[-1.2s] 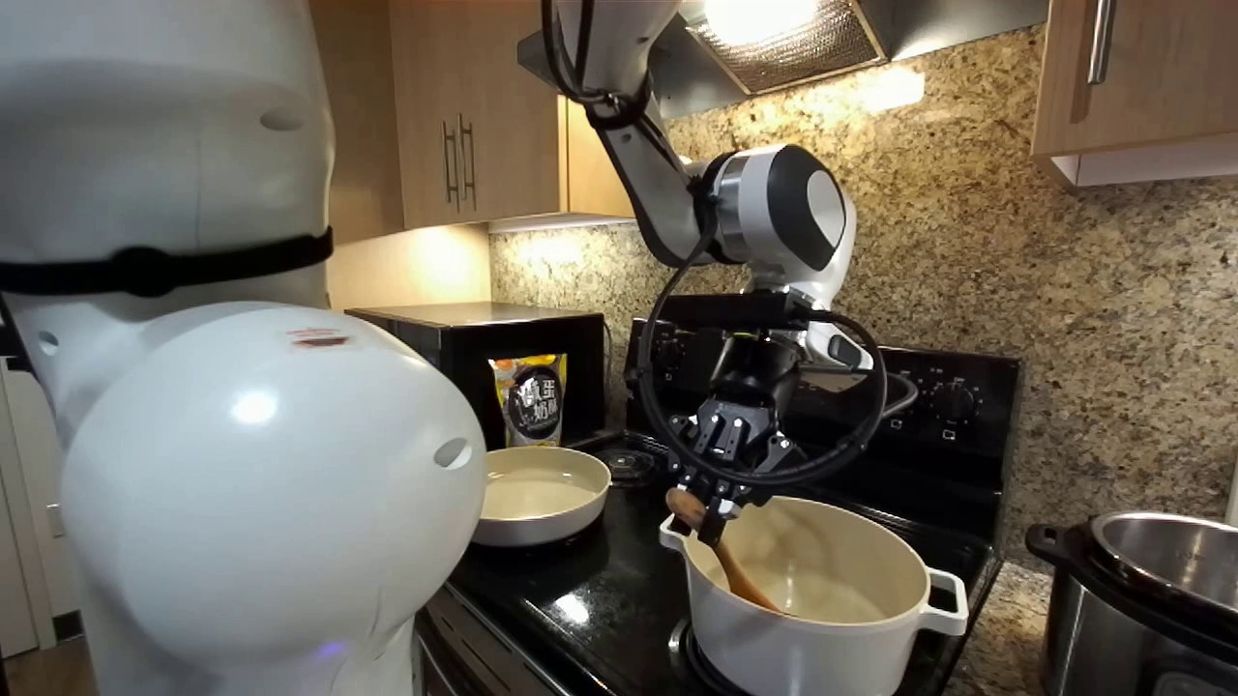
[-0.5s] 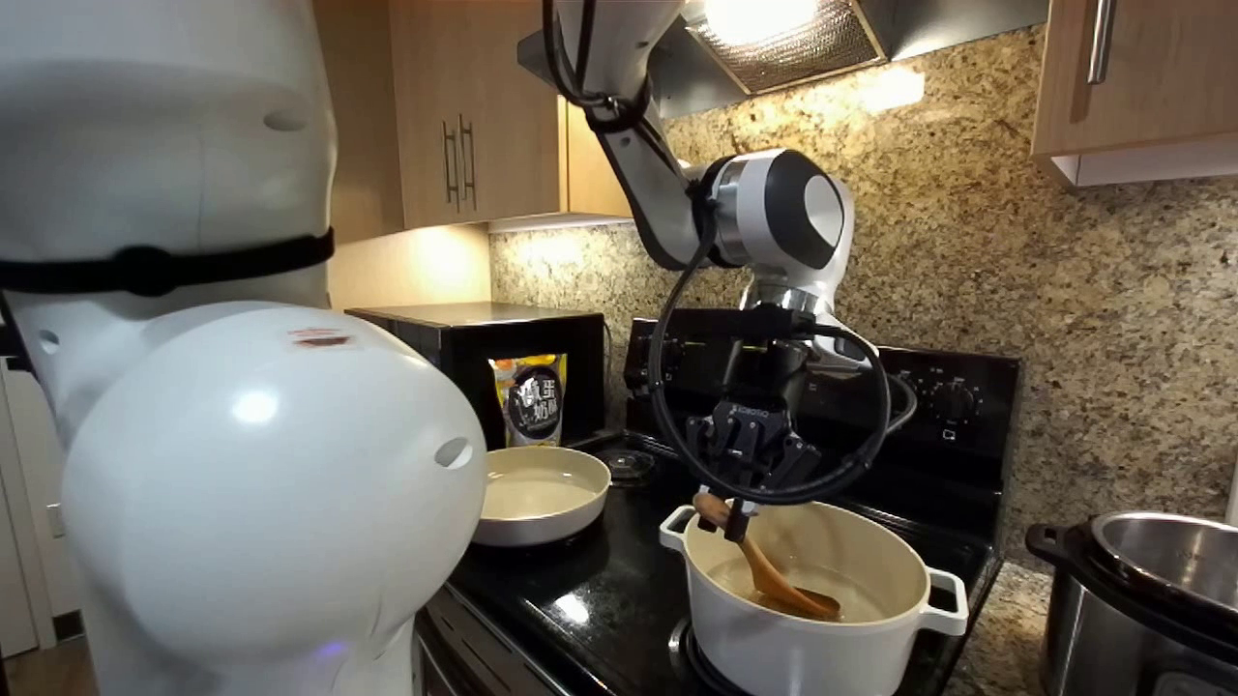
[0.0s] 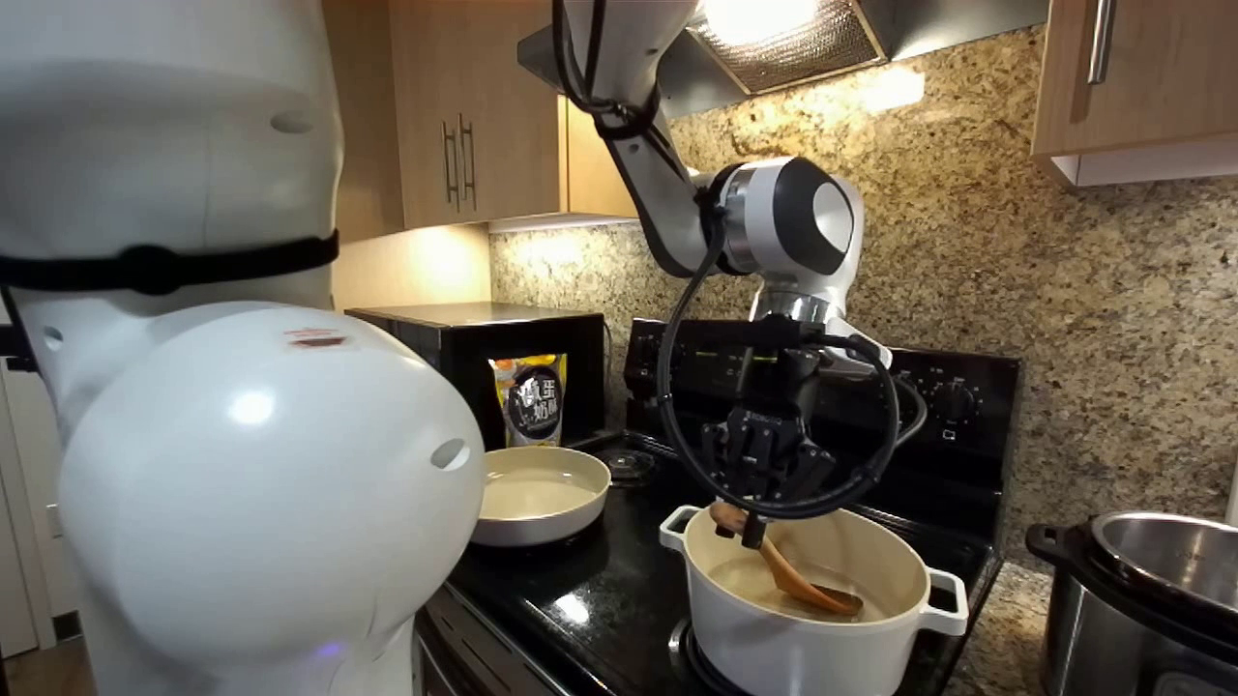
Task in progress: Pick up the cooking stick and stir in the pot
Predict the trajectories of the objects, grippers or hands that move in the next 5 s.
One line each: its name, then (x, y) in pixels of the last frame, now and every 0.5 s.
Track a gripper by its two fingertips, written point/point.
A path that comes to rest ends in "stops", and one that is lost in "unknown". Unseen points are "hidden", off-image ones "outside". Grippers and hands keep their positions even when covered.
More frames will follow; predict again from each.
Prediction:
wooden cooking spoon: (787, 570) (795, 579) (758, 578) (737, 569) (748, 557) (770, 567) (777, 572) (770, 576) (761, 581) stops
gripper: (751, 548)/(730, 539) (759, 557)/(737, 548) (718, 556)/(696, 548) (698, 544)/(676, 537) (716, 528)/(694, 522) (735, 546)/(713, 538) (746, 553)/(723, 546) (715, 555)/(692, 548) (707, 577)/(684, 569) (706, 590)/(685, 581) (726, 591)/(675, 569)

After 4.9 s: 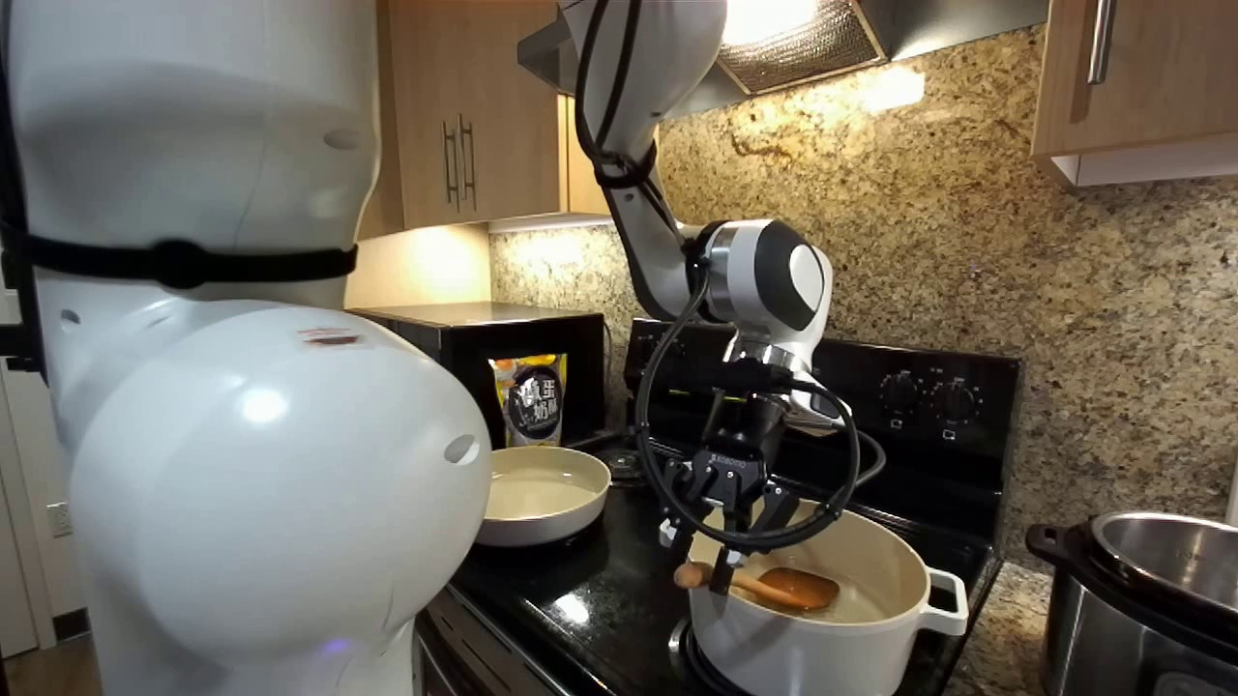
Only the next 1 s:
gripper: (718, 592)/(677, 575) (748, 562)/(675, 533) (731, 507)/(659, 480)

